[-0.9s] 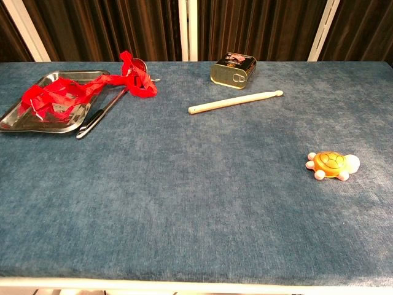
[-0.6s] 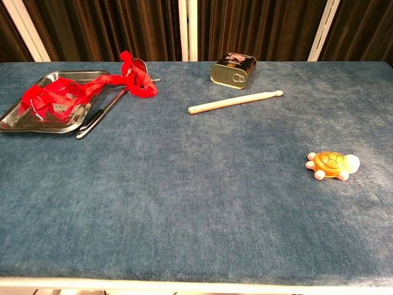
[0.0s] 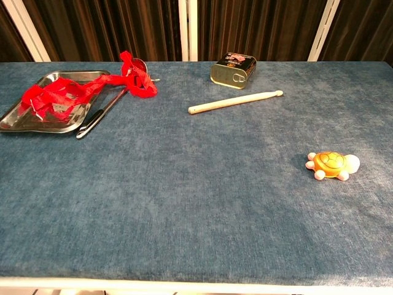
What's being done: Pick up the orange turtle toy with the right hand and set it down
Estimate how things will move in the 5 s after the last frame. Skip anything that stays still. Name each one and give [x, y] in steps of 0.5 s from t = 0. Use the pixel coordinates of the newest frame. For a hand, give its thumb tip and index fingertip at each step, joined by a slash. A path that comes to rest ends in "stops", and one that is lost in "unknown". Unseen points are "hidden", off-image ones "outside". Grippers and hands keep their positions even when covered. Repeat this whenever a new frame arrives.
orange turtle toy: [332, 165] [332, 165] [332, 165] [333, 168] [340, 167] [336, 165] [343, 168] [340, 163] [325, 153] [317, 147] [316, 147]
right robot hand: outside [357, 173]/[318, 116] [336, 177]/[302, 130] [327, 176]/[317, 160] [333, 176]/[324, 157] [341, 178]/[309, 126] [337, 176]/[340, 167] [338, 172]/[339, 159] [344, 168]/[331, 130] [342, 160]/[317, 115] [330, 156]/[304, 127]

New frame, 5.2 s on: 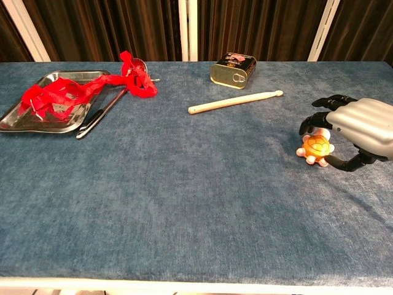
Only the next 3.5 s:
orange turtle toy: [316, 147] [318, 152] [329, 156] [337, 161] [337, 162] [340, 166] [346, 165] [355, 163]
right robot hand: [325, 158]/[301, 133] [320, 158]/[308, 146] [330, 161]/[319, 148] [346, 167]/[328, 144] [353, 168]/[331, 141] [349, 169]/[337, 155] [361, 170]/[347, 137] [381, 175]/[362, 112]

